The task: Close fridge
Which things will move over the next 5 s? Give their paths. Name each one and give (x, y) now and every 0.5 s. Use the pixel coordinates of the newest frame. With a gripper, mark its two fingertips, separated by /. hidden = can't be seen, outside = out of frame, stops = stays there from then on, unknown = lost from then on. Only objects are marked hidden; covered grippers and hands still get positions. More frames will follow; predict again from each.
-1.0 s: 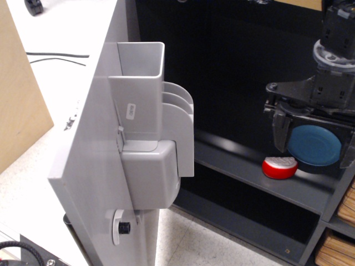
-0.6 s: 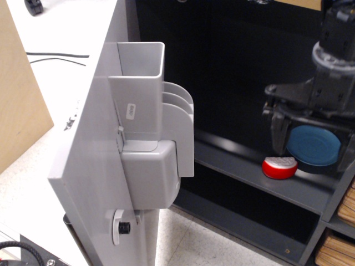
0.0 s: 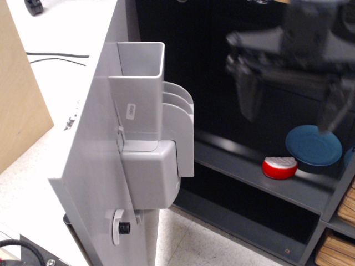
gray toy fridge door: (118, 145) (118, 145) (118, 145) (124, 144) (151, 140) (211, 139) (230, 135) (230, 134) (233, 132) (238, 124) (241, 120)
black robot gripper: (251, 121)/(323, 133) (159, 111)/(234, 130) (49, 116)/(125, 130) (49, 119)/(122, 131) (106, 141)/(181, 147) (226, 119)/(301, 123) (285, 98)/(354, 101) (262, 116)/(338, 121) (229, 142)/(290, 151) (236, 143)/(289, 150) (265, 127)/(317, 131)

